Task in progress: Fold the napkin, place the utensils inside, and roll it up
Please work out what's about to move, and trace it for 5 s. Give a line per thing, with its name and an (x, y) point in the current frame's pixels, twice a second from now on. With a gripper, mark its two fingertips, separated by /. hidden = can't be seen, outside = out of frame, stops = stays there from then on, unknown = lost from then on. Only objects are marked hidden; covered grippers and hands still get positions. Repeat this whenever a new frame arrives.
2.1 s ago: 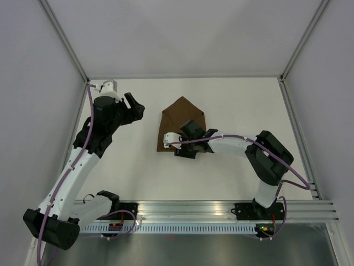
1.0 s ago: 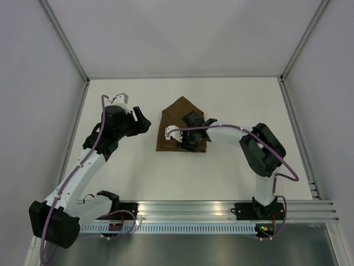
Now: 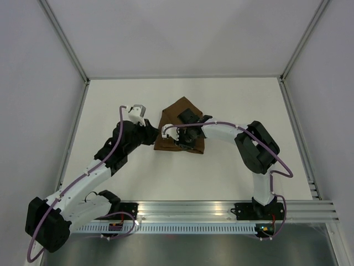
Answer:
brown cloth napkin: (180, 129) (183, 128) (190, 127) (195, 128) (198, 131) (203, 135) (206, 138) (208, 137) (207, 135) stops
robot's left gripper: (158, 130)/(159, 130) (156, 133)/(163, 136) (166, 140)/(176, 149) (184, 135)/(192, 149) (191, 137)/(194, 152) (196, 143)/(195, 159) (197, 152)/(196, 158) (199, 157)/(199, 157) (202, 156)/(202, 156) stops
robot's right gripper: (184, 149)/(184, 146) (188, 149)/(188, 146) (195, 149)/(195, 146) (199, 150)/(199, 148) (202, 153)/(202, 151) (204, 157)/(204, 156) (206, 160)/(206, 158) (207, 161)/(208, 157) (210, 145)/(213, 139) (224, 122)/(230, 116) (227, 141)/(231, 131)

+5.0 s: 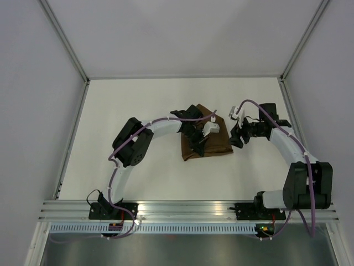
brown cloth napkin: (205, 135) (203, 137) (200, 140) (199, 140) (197, 141) (196, 141) (194, 141) (194, 140) (197, 140) (200, 141) (210, 149)
robot's left gripper: (203, 156)/(203, 156) (202, 160)/(202, 160) (201, 163)/(201, 163) (200, 162)/(200, 162) (199, 162)/(199, 162) (198, 162)/(198, 162) (197, 162)/(197, 162) (196, 161)/(197, 161) (195, 154)/(197, 154) (188, 139)/(189, 140) (181, 133)/(183, 135)
robot's right gripper: (226, 142)/(230, 132) (215, 157)/(217, 144) (211, 162)/(210, 150) (208, 162)/(207, 150) (207, 170)/(204, 159) (204, 165)/(202, 155) (202, 163)/(200, 157) (202, 162)/(201, 159) (202, 161)/(201, 158) (204, 162)/(203, 160) (210, 170)/(209, 169)

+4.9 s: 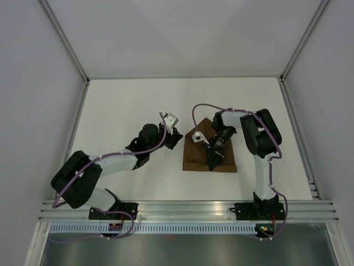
brown cloth napkin: (209, 149) (213, 151) (214, 151) (214, 151) (214, 151) (216, 152) (215, 148) (213, 145) (210, 144) (208, 145) (206, 145)
robot's left gripper: (180, 133)/(183, 135) (196, 146)/(199, 152) (203, 164)/(204, 172) (206, 167)/(205, 175) (210, 168)/(209, 174) (212, 172)/(212, 172) (212, 168)/(212, 168) (211, 164)/(211, 164) (209, 163)/(209, 163) (208, 164)/(208, 164) (206, 163)/(206, 163)
robot's right gripper: (209, 170)/(209, 168) (211, 171)/(211, 170) (211, 172)/(211, 171) (211, 172)/(211, 171) (211, 172)/(211, 171) (214, 173)/(213, 170) (217, 147)/(219, 141) (235, 124)/(240, 119) (228, 152)/(231, 143) (215, 167)/(215, 158) (210, 167)/(210, 160)

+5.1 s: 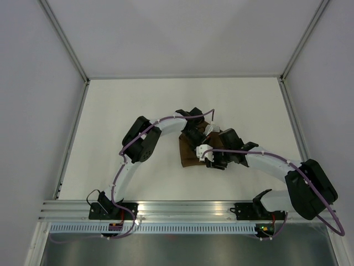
robot's left gripper: (205, 163)/(205, 163) (205, 163)/(205, 163) (205, 163)/(205, 163) (201, 159)/(203, 161) (182, 130)/(184, 131) (180, 126)/(187, 130) (195, 145)/(201, 154) (200, 155)/(202, 167) (204, 161)/(204, 162) (207, 162)/(207, 163) (209, 162)/(209, 162)
robot's right gripper: (210, 167)/(209, 159) (209, 166)/(208, 155) (208, 165)/(207, 159) (206, 163)/(206, 160) (206, 161)/(205, 159) (206, 161)/(205, 159) (205, 161)/(205, 159) (205, 162)/(205, 161) (205, 164)/(205, 162) (208, 165)/(208, 162) (211, 151)/(212, 145)

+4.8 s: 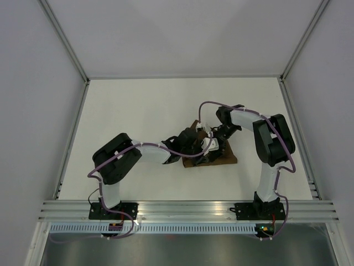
brown cloth napkin: (207, 146) (206, 147) (202, 151) (200, 153) (198, 153) (195, 152) (194, 150) stops
robot's left gripper: (209, 162)/(209, 162) (207, 162)/(207, 162) (203, 165)/(203, 165) (201, 167)/(201, 167) (199, 165)/(200, 166) (194, 147)/(196, 149) (170, 129)/(177, 133) (165, 137)/(171, 140) (187, 152)/(195, 163) (194, 152)/(200, 165) (199, 161)/(199, 161)
robot's right gripper: (211, 161)/(211, 156) (218, 136)/(221, 129) (215, 163)/(216, 151) (207, 177)/(205, 164) (204, 171)/(204, 167) (202, 168)/(201, 165) (201, 166)/(200, 164) (200, 164)/(200, 162) stops

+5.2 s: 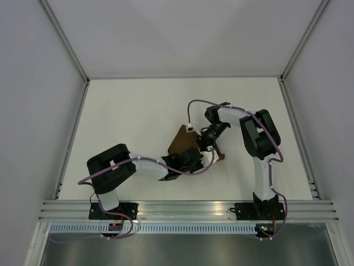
brown cloth napkin: (193, 148) (193, 148) (193, 150) (193, 153) (194, 156) stops
robot's left gripper: (200, 160)/(200, 160) (200, 160)/(200, 160) (201, 161)/(201, 161) (203, 165)/(203, 165) (203, 170)/(203, 170) (201, 170)/(202, 171) (193, 157)/(198, 161) (171, 144)/(177, 147) (180, 160)/(187, 167) (189, 161)/(196, 175) (198, 166)/(200, 170)
robot's right gripper: (202, 161)/(202, 158) (213, 143)/(214, 138) (221, 147)/(223, 139) (213, 168)/(213, 156) (208, 175)/(206, 164) (205, 171)/(204, 167) (203, 170)/(202, 167) (202, 169)/(202, 166) (201, 169)/(201, 167) stops

